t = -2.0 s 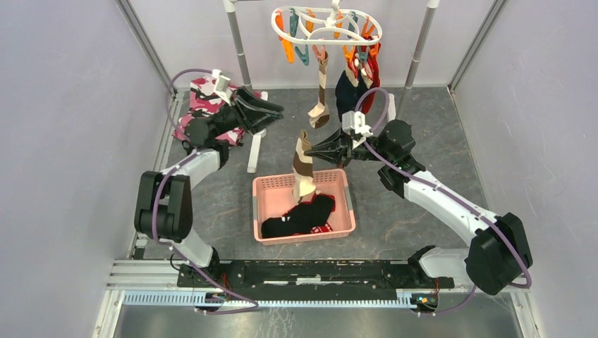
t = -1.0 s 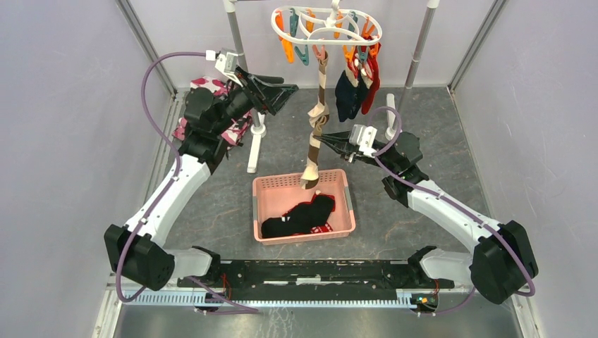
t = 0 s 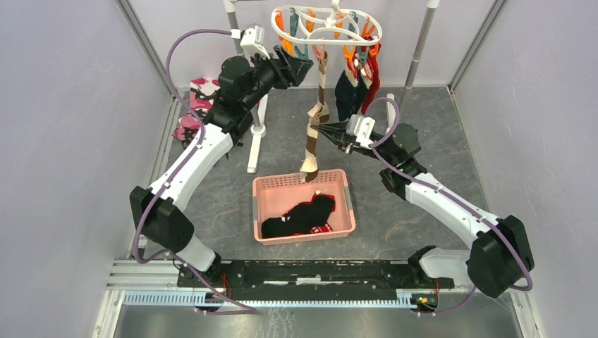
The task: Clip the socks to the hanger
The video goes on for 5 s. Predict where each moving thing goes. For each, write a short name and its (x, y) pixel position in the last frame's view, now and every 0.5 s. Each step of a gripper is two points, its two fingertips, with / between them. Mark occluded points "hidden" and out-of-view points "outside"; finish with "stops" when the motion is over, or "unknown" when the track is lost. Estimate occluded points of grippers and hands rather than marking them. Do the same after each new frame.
brown and beige striped sock: (310, 149) (310, 147) (310, 145) (310, 147) (308, 141) (306, 136) (306, 137) (305, 133) stops
robot's left gripper: (295, 62)/(311, 61) (298, 55)/(312, 54) (298, 50)/(312, 48) (302, 48)/(311, 48) (303, 48)/(310, 48) (299, 47)/(309, 46) (297, 47)/(309, 45) (300, 45)/(307, 44) (297, 45)/(306, 44) (295, 45)/(307, 43) (294, 42)/(307, 40)
robot's right gripper: (312, 124)/(312, 124) (312, 124)/(312, 124) (312, 124)/(312, 124) (312, 124)/(312, 124) (310, 117)/(310, 117) (307, 115)/(307, 115) (307, 115)/(307, 115) (306, 111)/(306, 111) stops

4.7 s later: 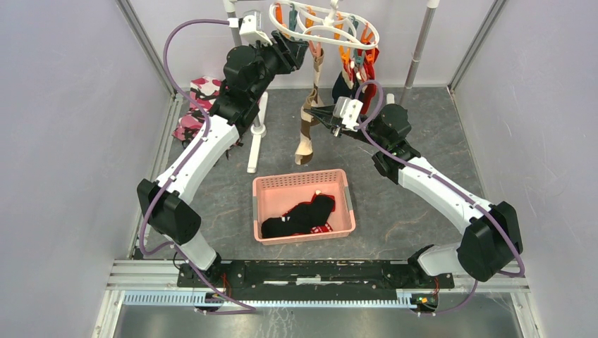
brown and beige striped sock: (306, 131) (306, 130) (306, 130) (305, 128) (305, 128) (306, 129) (313, 127) (325, 126) (329, 125) (328, 126) (324, 126)
brown and beige striped sock: (317, 89) (319, 89) (316, 87) (318, 89) (326, 96) (334, 97) (341, 98) (346, 95) (345, 94) (338, 96) (329, 96)
navy sock with red cuff: (341, 91) (340, 91) (339, 91) (340, 90) (346, 88) (349, 83) (348, 77) (342, 72) (344, 73) (350, 79) (347, 85)
navy sock with red cuff: (353, 89) (352, 88) (351, 88) (352, 88) (356, 83) (355, 77) (350, 71) (340, 67) (342, 67) (354, 74) (356, 80)
red sock: (369, 78) (365, 77) (364, 77) (365, 76) (367, 72) (360, 66) (353, 62) (345, 59) (347, 60) (356, 63) (363, 69)
robot's left gripper: (295, 44)/(306, 43) (295, 42)/(308, 40) (299, 40)/(306, 39) (292, 43)/(308, 42) (280, 53)/(301, 51) (279, 58)/(289, 58) (328, 74)/(336, 73) (334, 68)/(345, 67) (322, 64)/(336, 63) (303, 72)/(318, 70) (299, 76)/(313, 76)
robot's right gripper: (305, 108)/(305, 108) (305, 108)/(305, 108) (305, 108)/(305, 108) (305, 106)/(305, 106) (305, 106)/(305, 106) (305, 107)/(305, 107) (314, 102)/(314, 102) (326, 104)/(326, 104) stops

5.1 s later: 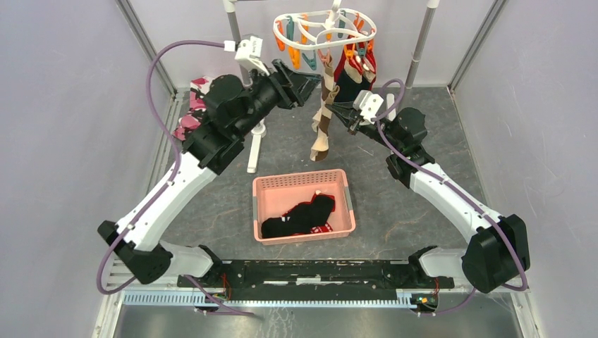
brown and beige striped sock: (326, 96) (320, 93) (313, 89) (316, 90) (318, 91) (317, 91) (313, 90) stops
robot's left gripper: (306, 76)/(320, 76) (303, 65)/(323, 64) (295, 58)/(313, 57) (289, 53)/(304, 52) (295, 56)/(311, 55) (297, 54)/(312, 52) (294, 49)/(309, 47) (292, 47)/(308, 46) (293, 42)/(309, 41) stops
robot's right gripper: (327, 103)/(327, 103) (323, 105)/(323, 105) (317, 107)/(317, 107) stops

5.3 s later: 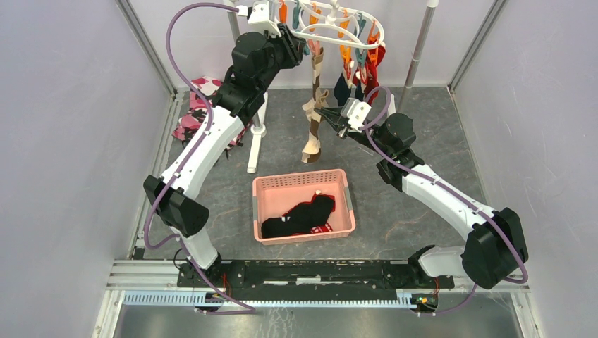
brown and beige striped sock: (313, 130) (313, 130) (303, 123) (299, 112) (301, 108) (299, 102) (297, 98) (298, 95) stops
robot's left gripper: (296, 41)/(303, 40) (296, 41)/(303, 40) (295, 44)/(301, 43) (290, 43)/(296, 42) (289, 44)/(296, 43) (289, 43)/(295, 43) (288, 43)/(295, 42) (288, 43)/(295, 43) stops
robot's right gripper: (316, 107)/(316, 107) (314, 108)/(314, 108) (299, 93)/(299, 93) (295, 90)/(295, 90) (298, 85)/(298, 85) (296, 78)/(296, 78) (294, 73)/(294, 73) (296, 69)/(296, 69) (298, 66)/(298, 66) stops

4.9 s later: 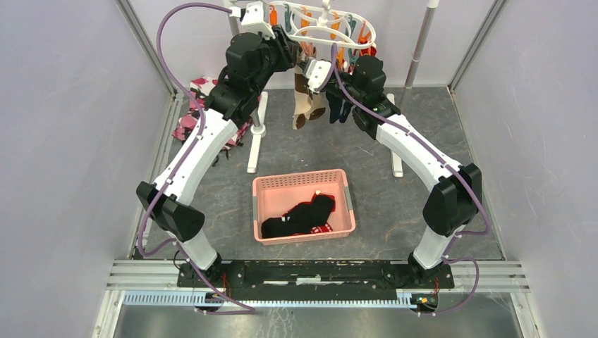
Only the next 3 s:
robot's left gripper: (285, 45)/(297, 44) (276, 52)/(297, 49) (262, 70)/(285, 69) (259, 143)/(280, 149) (245, 149)/(263, 146) (234, 131)/(252, 132) (232, 132)/(251, 135)
robot's right gripper: (298, 61)/(298, 61) (297, 66)/(300, 60) (305, 103)/(315, 80) (322, 149)/(336, 126) (353, 152)/(379, 139) (369, 139)/(399, 134) (369, 136)/(399, 130)

